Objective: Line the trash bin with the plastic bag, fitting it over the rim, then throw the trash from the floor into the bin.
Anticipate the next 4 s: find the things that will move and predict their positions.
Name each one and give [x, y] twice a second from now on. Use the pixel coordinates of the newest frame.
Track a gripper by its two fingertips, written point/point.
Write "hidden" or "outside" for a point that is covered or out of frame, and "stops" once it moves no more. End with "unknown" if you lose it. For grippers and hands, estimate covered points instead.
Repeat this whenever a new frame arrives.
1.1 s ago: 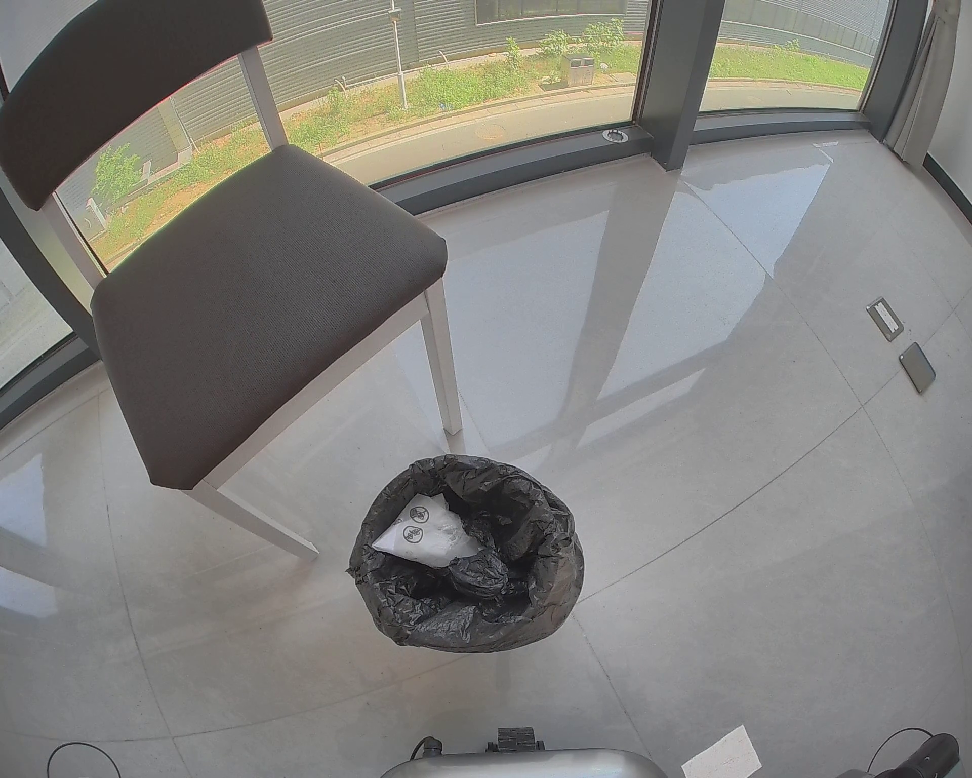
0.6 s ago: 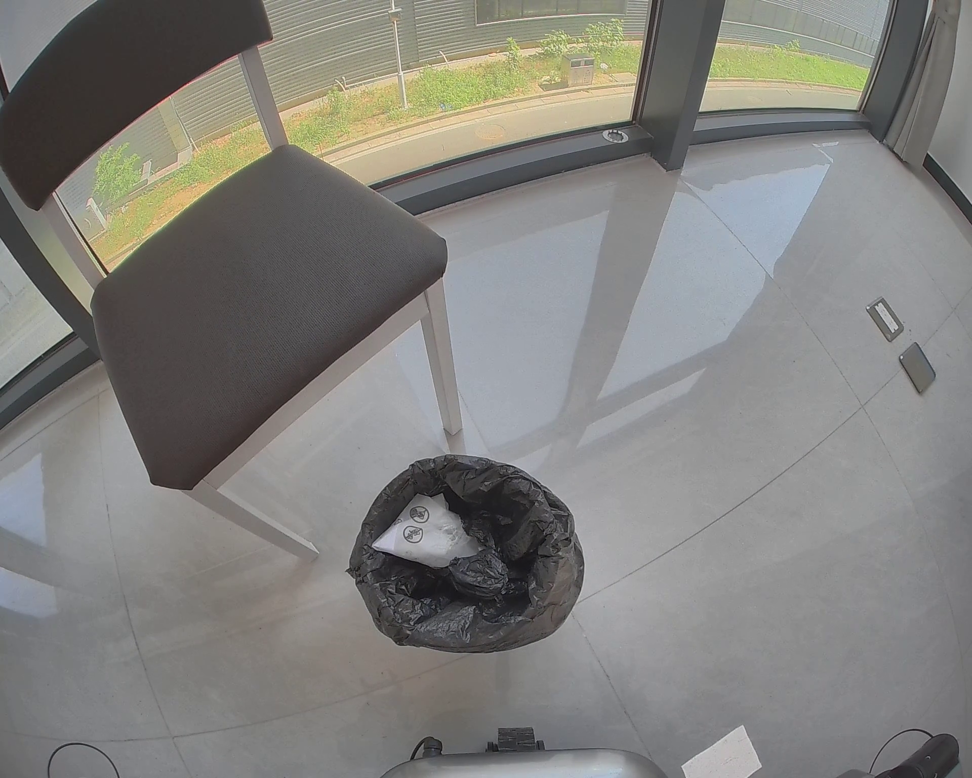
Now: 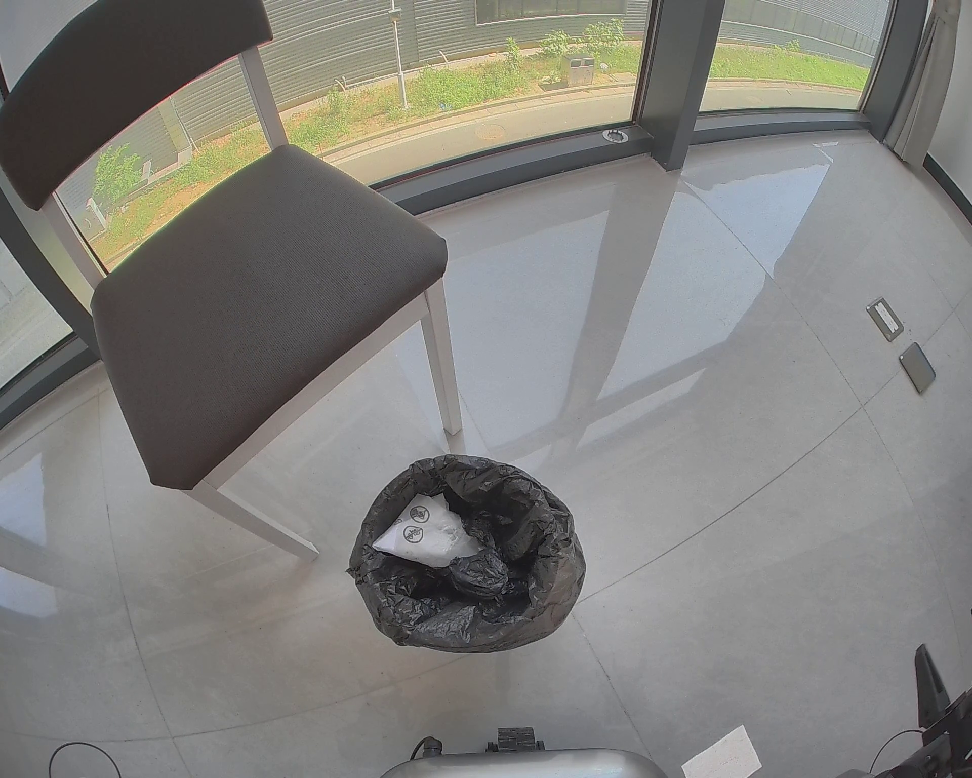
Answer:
robot's left gripper: outside outside outside [27, 641]/[91, 673] [49, 655]/[117, 690] stops
robot's right gripper: [927, 638]/outside [913, 652]/[964, 615] stops

